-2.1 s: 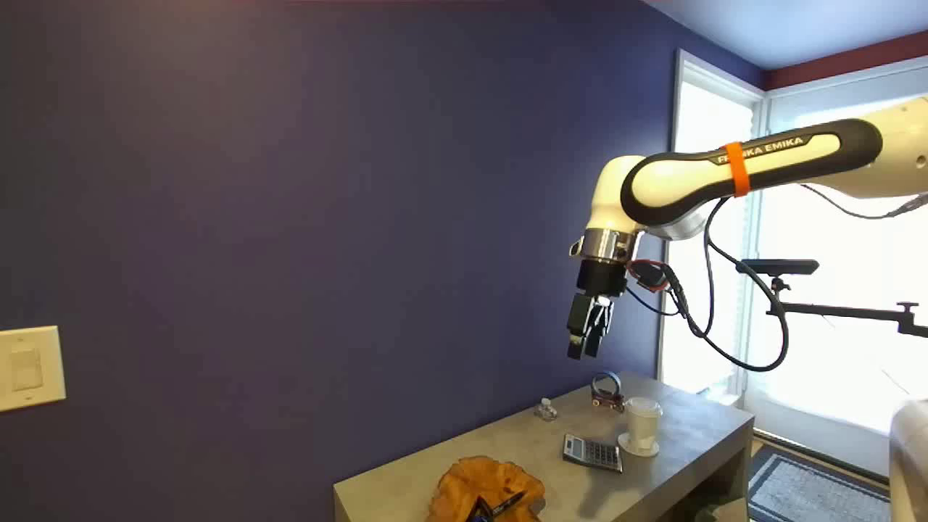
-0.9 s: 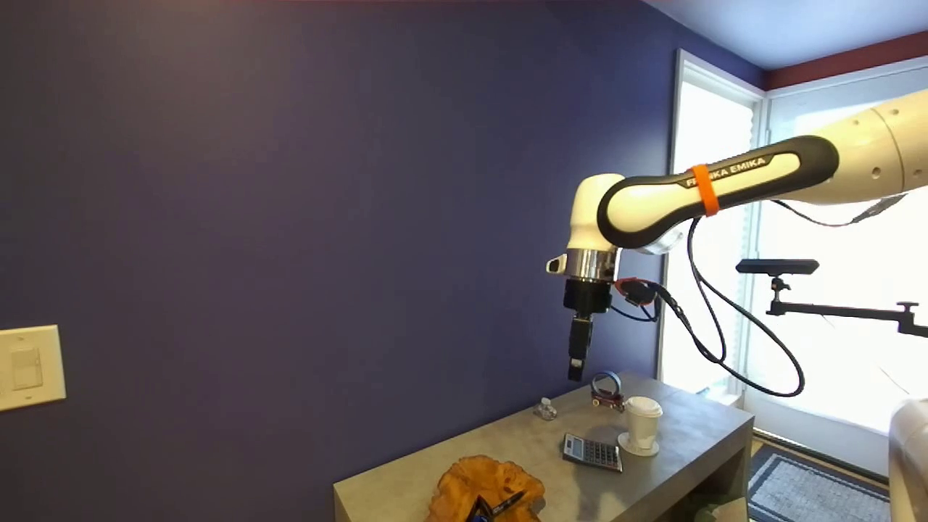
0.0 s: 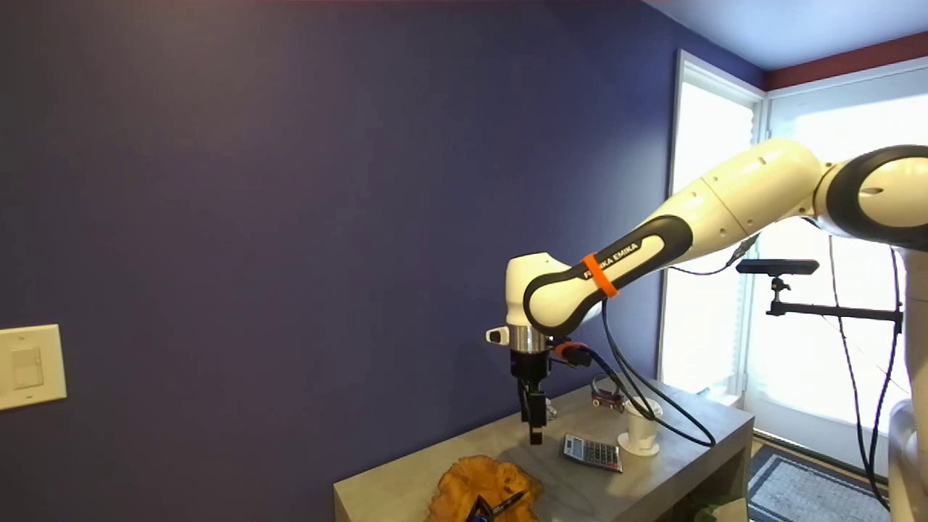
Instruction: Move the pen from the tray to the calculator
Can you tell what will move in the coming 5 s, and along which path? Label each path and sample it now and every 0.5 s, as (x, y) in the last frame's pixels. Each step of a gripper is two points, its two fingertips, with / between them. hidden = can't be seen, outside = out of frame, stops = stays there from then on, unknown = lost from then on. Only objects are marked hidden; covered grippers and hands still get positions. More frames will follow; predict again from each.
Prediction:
black pen: (503, 506) (503, 506) (503, 506) (503, 506) (503, 506) (503, 506) (503, 505) (511, 494) (530, 482) (549, 470) (559, 451)
gripper: (528, 420)/(536, 441) (518, 441)/(527, 463) (515, 445)/(525, 468) (505, 471)/(512, 493) (499, 483)/(505, 503) (498, 492)/(504, 512) (501, 503)/(503, 508) (507, 494)/(508, 498) (543, 486)/(545, 489) (552, 470)/(552, 472) (564, 438)/(563, 441)

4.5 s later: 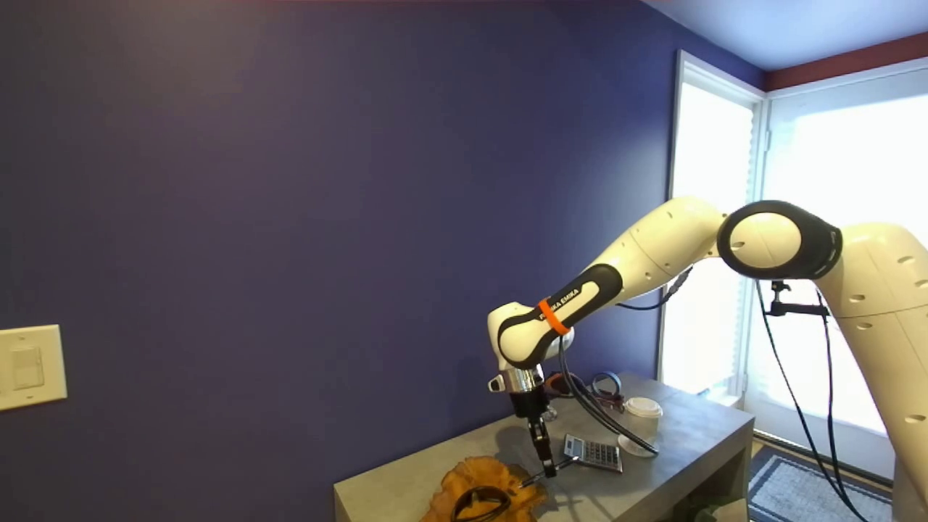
black pen: (548, 471) (558, 452) (568, 434) (568, 406) (586, 399) (588, 411) (590, 423) (591, 433) (589, 439) (586, 442) (583, 447)
gripper: (551, 472)/(552, 475) (563, 439)/(562, 442) (571, 435)/(569, 437) (572, 407)/(569, 409) (591, 402)/(588, 403) (589, 424)/(585, 425) (589, 432)/(585, 432) (594, 438)/(589, 439) (594, 448)/(589, 448) (590, 444)/(585, 444) (590, 443)/(575, 443)

